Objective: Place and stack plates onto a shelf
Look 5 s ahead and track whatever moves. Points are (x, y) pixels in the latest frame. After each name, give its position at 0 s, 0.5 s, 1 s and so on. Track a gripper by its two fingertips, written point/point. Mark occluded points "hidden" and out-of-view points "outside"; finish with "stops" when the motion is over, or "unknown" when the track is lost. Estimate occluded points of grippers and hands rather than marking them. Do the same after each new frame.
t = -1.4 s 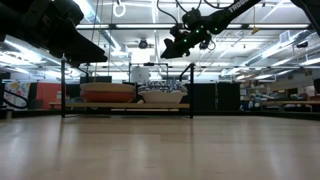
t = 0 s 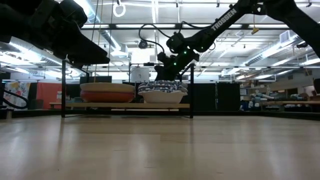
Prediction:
robot's left gripper: (109, 60)/(107, 54) (109, 60)/(107, 54) (115, 65)/(114, 60) (102, 56)/(99, 51) (101, 48)/(98, 44) (97, 46)/(94, 42) (92, 43)/(89, 39) (87, 39)/(84, 35) (85, 44)/(83, 41) stops
robot's right gripper: (154, 84)/(158, 84) (155, 62)/(159, 63) (180, 14)/(183, 18) outside outside/(238, 2) (241, 20)/(239, 29) (253, 15)/(248, 25) (260, 9)/(253, 20) (259, 12)/(253, 23) (249, 25)/(243, 35) (246, 36)/(241, 46)

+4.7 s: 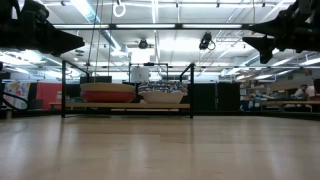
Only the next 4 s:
robot's left gripper: (85, 43)/(83, 40) (85, 43)/(83, 40) (84, 43)/(82, 40) (84, 43)/(81, 40) (88, 48)/(85, 46) (88, 48)/(85, 46) (89, 44)/(86, 41) stops
robot's right gripper: (247, 29)/(242, 39) (246, 39)/(241, 47) (248, 55)/(242, 61) stops

